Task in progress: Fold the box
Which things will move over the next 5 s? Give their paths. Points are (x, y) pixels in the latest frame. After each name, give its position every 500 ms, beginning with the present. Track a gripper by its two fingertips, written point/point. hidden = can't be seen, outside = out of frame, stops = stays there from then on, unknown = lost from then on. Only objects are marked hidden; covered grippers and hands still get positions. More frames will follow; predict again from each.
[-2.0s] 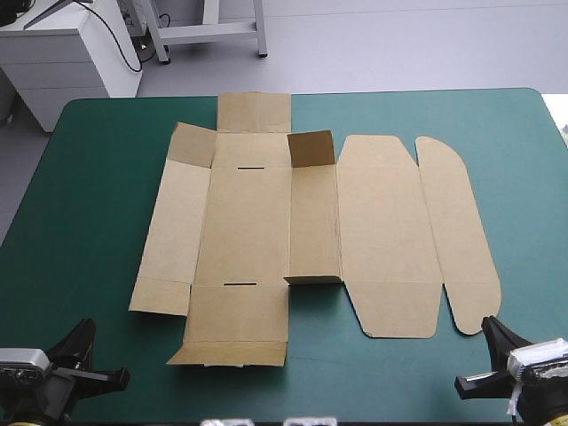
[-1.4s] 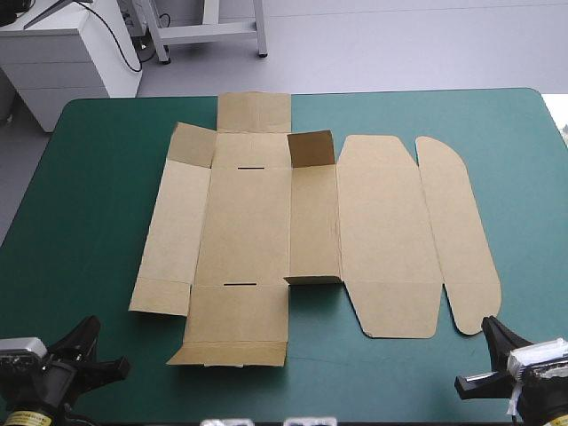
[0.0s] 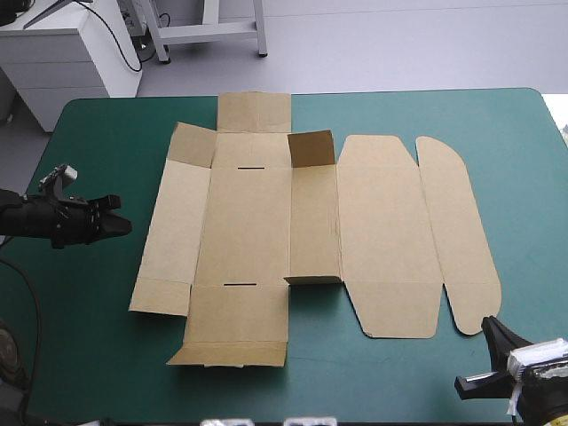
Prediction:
brown cardboard box: (312, 231) (312, 231) (312, 231) (312, 231) (315, 230) (318, 229) (305, 239) (284, 254) (297, 255) (309, 265) (312, 271)
left gripper: (130, 224)/(130, 229) (145, 231)/(140, 240) (160, 237)/(150, 250) (175, 244)/(160, 261) (180, 247)/(170, 259) (185, 251)/(179, 256) (197, 215)/(193, 219) (213, 157)/(210, 163) (223, 143)/(223, 150) (242, 154)/(242, 161) (247, 160)/(246, 167)
right gripper: (485, 319)/(492, 317) (485, 319)/(492, 317) (485, 319)/(492, 317) (485, 319)/(492, 317) (485, 319)/(492, 317) (485, 319)/(492, 317) (485, 319)/(492, 317) (485, 319)/(492, 317) (485, 319)/(492, 317) (485, 319)/(492, 317) (483, 300)/(489, 297)

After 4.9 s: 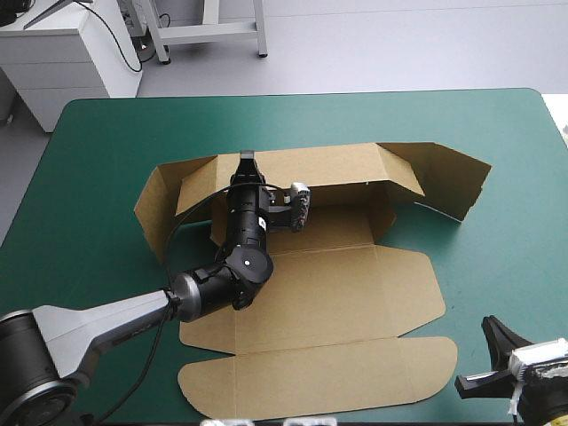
brown cardboard box: (312, 271) (312, 271) (312, 271) (312, 271) (311, 272) (308, 273) (301, 274) (295, 274) (291, 275) stops
right gripper: (485, 319)/(492, 317) (478, 253)/(484, 250) (445, 184)/(450, 182) (417, 130)/(421, 130) (415, 149)/(419, 150) (413, 167)/(417, 168) (411, 181)/(415, 182) (410, 194)/(412, 197) (402, 203)/(403, 206) (390, 221)/(391, 225) (384, 231)/(385, 234)

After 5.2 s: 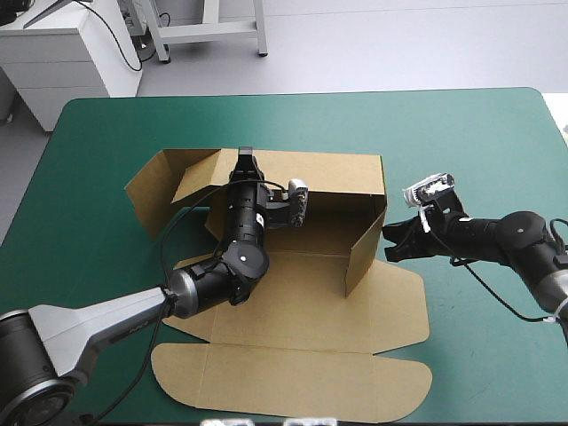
brown cardboard box: (288, 275) (288, 275) (288, 274) (289, 276) (291, 280) (290, 280) (291, 277) (300, 270) (305, 270) (308, 271) (309, 272)
left gripper: (246, 157)/(245, 164) (246, 157)/(245, 164) (245, 157)/(244, 164) (241, 156)/(240, 163) (237, 154)/(236, 162) (245, 153)/(243, 171) (262, 154)/(258, 187) (273, 173)/(271, 190) (240, 186)/(239, 192) (137, 162)/(138, 169) (67, 152)/(69, 159)
right gripper: (382, 230)/(384, 233) (364, 239)/(379, 229) (345, 233)/(376, 215) (348, 214)/(375, 204) (364, 204)/(374, 202) (368, 202)/(375, 201) (368, 196)/(375, 195) (367, 181)/(375, 179) (370, 181)/(377, 179) (371, 183)/(378, 181) (373, 185)/(380, 183)

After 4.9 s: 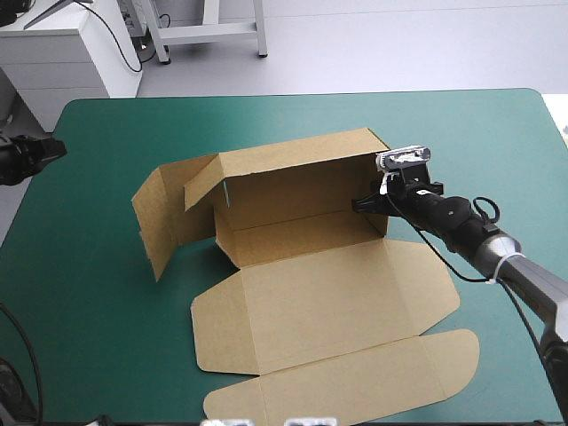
brown cardboard box: (310, 272) (308, 272) (307, 271) (313, 277) (323, 284) (323, 283) (323, 282) (323, 281) (320, 269) (317, 253) (318, 243)
left gripper: (64, 146)/(66, 152) (75, 169)/(77, 175) (86, 193)/(87, 199) (92, 206)/(94, 212) (92, 204)/(94, 210) (92, 205)/(94, 211) (92, 206)/(95, 212) (92, 206)/(95, 213) (93, 207)/(96, 214) (95, 208)/(97, 214) (108, 206)/(110, 212)
right gripper: (372, 185)/(379, 182) (377, 188)/(384, 185) (381, 191)/(389, 189) (389, 200)/(396, 199) (393, 210)/(400, 209) (386, 210)/(397, 208) (381, 216)/(399, 212) (375, 221)/(400, 216) (380, 212)/(402, 207) (390, 195)/(404, 192) (397, 184)/(406, 182)

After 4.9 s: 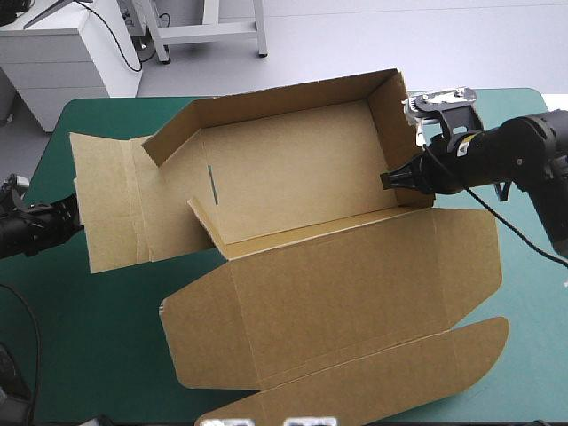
brown cardboard box: (314, 241) (326, 245) (338, 249) (345, 251) (345, 250) (355, 249) (363, 248) (357, 243) (358, 233) (363, 222) (361, 219)
left gripper: (96, 209)/(98, 215) (138, 199)/(140, 205) (181, 190)/(181, 195) (211, 183)/(211, 189) (221, 182)/(221, 187) (225, 179)/(223, 189) (230, 176)/(223, 192) (241, 180)/(230, 193) (257, 178)/(241, 191) (266, 171)/(250, 185) (259, 170)/(244, 182)
right gripper: (397, 184)/(406, 182) (398, 184)/(406, 182) (399, 184)/(407, 183) (399, 184)/(407, 183) (399, 184)/(407, 182) (405, 184)/(413, 182) (409, 183)/(417, 181) (398, 174)/(406, 172) (392, 158)/(400, 157) (391, 142)/(399, 140) (385, 139)/(393, 137)

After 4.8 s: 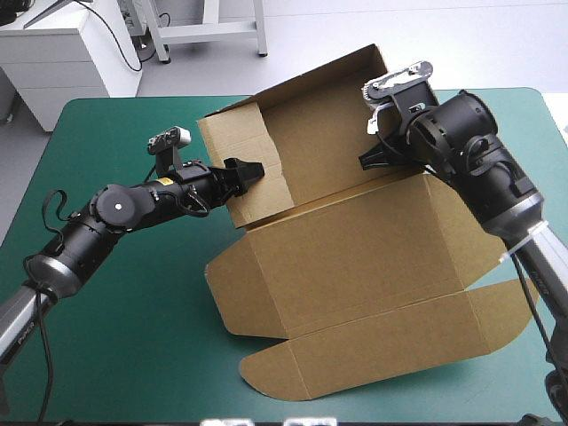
brown cardboard box: (362, 220) (359, 217) (356, 214) (348, 216) (330, 245) (320, 272) (318, 285) stops
left gripper: (264, 170)/(248, 183) (254, 170)/(239, 180) (244, 170)/(231, 177) (234, 171)/(223, 174) (235, 183)/(227, 182) (244, 198)/(237, 197) (247, 206)/(240, 205) (248, 208)/(240, 206) (258, 207)/(229, 201) (249, 159)/(223, 151) (200, 214)/(186, 206)
right gripper: (387, 140)/(395, 138) (383, 137)/(391, 136) (379, 134)/(387, 133) (378, 137)/(386, 136) (385, 176)/(393, 175) (387, 213)/(395, 212) (388, 228)/(396, 227) (387, 231)/(397, 230) (372, 226)/(407, 224) (378, 204)/(419, 205) (378, 205)/(420, 207)

